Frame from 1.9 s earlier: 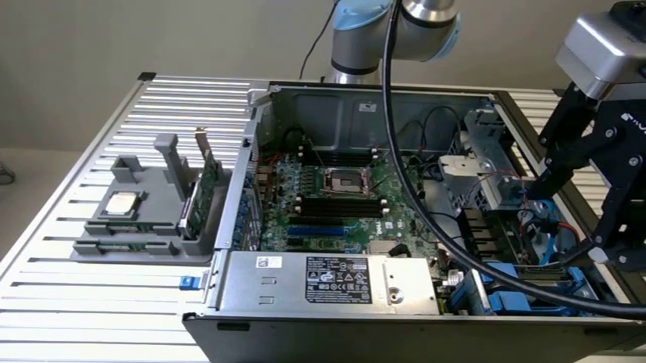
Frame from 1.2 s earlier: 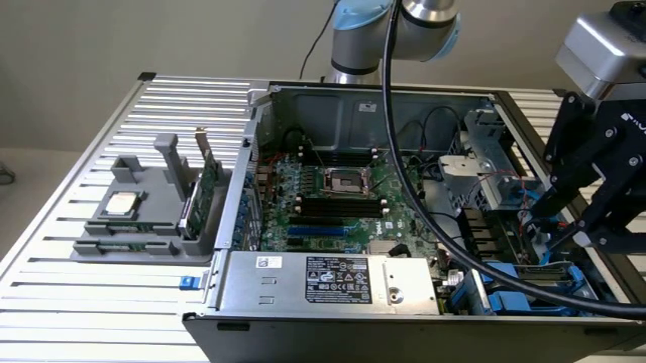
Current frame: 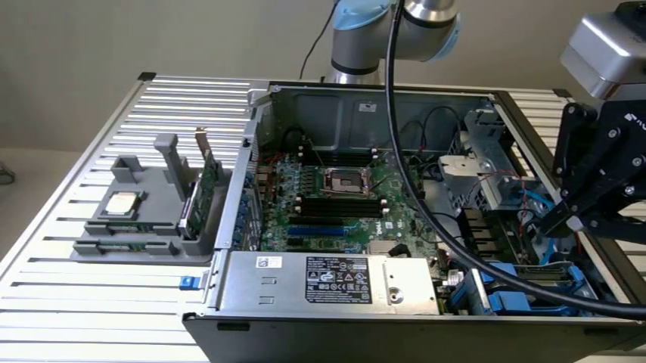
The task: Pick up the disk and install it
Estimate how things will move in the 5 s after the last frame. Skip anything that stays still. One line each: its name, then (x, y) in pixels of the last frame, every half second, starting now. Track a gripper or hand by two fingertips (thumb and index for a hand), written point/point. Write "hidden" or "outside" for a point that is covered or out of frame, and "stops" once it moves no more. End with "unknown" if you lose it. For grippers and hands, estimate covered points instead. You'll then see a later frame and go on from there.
gripper: (551, 230)/(551, 230) (568, 230)/(568, 231) (581, 233)/(581, 233) (580, 238)/(580, 239) (574, 243)/(575, 244) (569, 248)/(569, 248) (563, 252)/(563, 252) (557, 256)/(558, 257) (549, 261)/(550, 262) (540, 265)/(540, 266) (533, 266)/(533, 267)

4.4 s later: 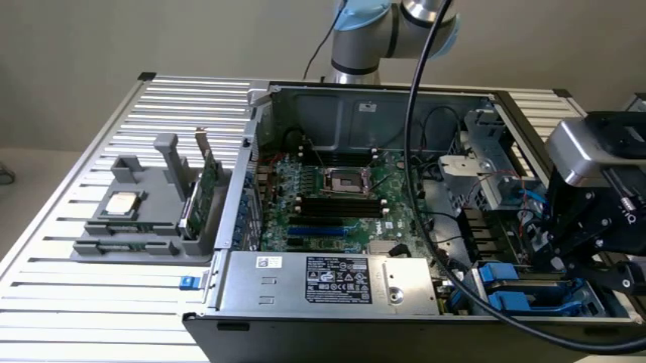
gripper: (542, 265)/(542, 265) (535, 266)/(535, 267) (528, 266)/(528, 266) (524, 269)/(524, 269) (523, 271)/(523, 271) (525, 268)/(525, 269) (533, 260)/(533, 260) (543, 249)/(544, 249) (555, 237)/(555, 237) (563, 230)/(563, 231) (563, 230)/(563, 231)

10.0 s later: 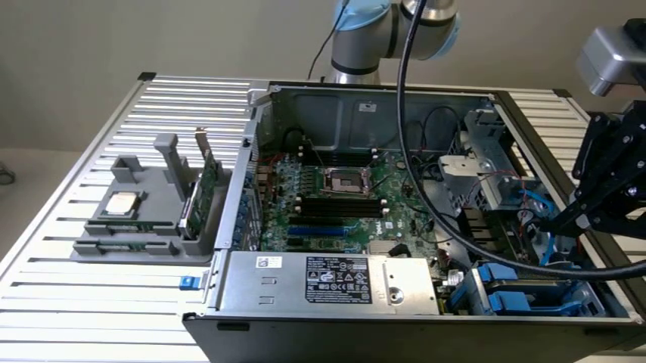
gripper: (564, 229)/(564, 229) (565, 228)/(565, 229) (565, 228)/(565, 229) (565, 228)/(565, 229) (565, 228)/(565, 229) (565, 228)/(565, 229) (565, 229)/(565, 229) (564, 228)/(564, 229) (565, 225)/(566, 226) (570, 222)/(570, 222) (575, 220)/(576, 221)

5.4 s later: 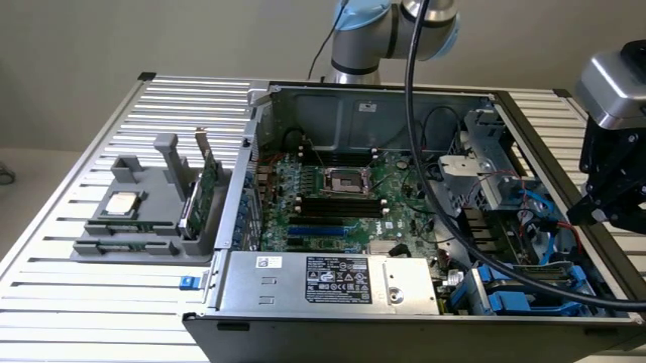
gloved human hand: outside outside outside outside outside outside outside outside (570, 45)/(550, 44) (513, 49)/(492, 51) (469, 52)/(449, 56)

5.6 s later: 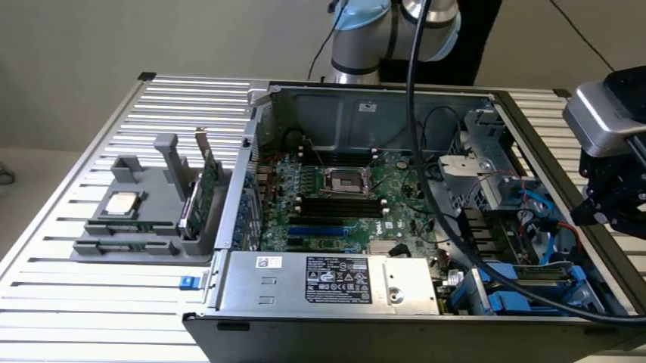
gripper: (583, 218)/(584, 219) (585, 219)/(585, 219) (587, 220)/(587, 221) (589, 221)/(589, 222) (591, 223)/(591, 223) (593, 224)/(593, 225) (595, 226)/(595, 227) (595, 229)/(595, 229) (596, 231)/(596, 231) (593, 231)/(592, 232) (584, 228)/(584, 229)

